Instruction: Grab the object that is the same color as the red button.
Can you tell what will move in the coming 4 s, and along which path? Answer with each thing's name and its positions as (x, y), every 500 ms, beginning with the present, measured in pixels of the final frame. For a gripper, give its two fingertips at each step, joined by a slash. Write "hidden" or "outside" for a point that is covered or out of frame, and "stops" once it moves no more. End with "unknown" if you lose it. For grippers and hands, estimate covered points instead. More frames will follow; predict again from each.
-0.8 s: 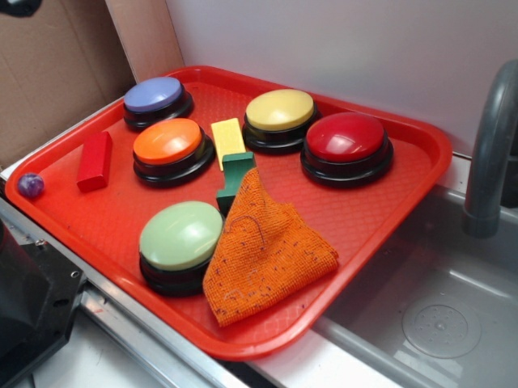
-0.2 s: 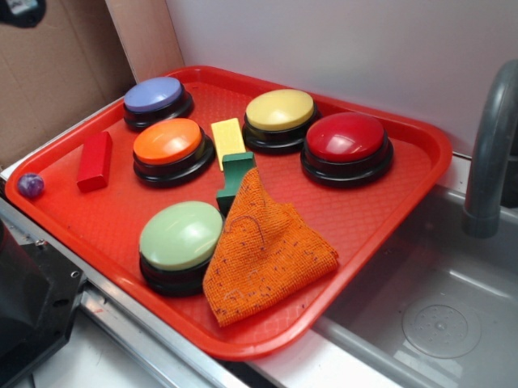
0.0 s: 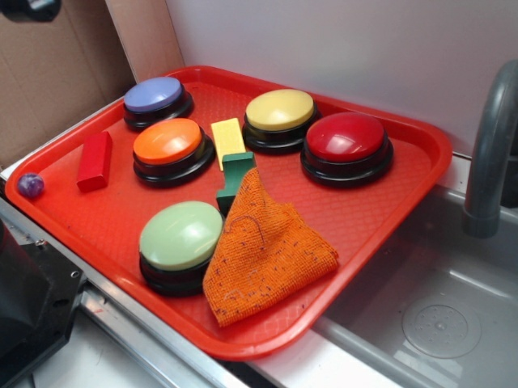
red rectangular block: (95, 161) (95, 161) (95, 161) (95, 161) (95, 161) (95, 161) (96, 161) (84, 133) (77, 116)
robot's right gripper: outside/(35, 4) (11, 30)/(70, 22) (31, 74)/(89, 58) (51, 111)/(106, 90) (75, 143)/(126, 122) (79, 158)/(128, 136) (86, 153)/(122, 138) (83, 134)/(121, 126) (90, 92)/(128, 86)

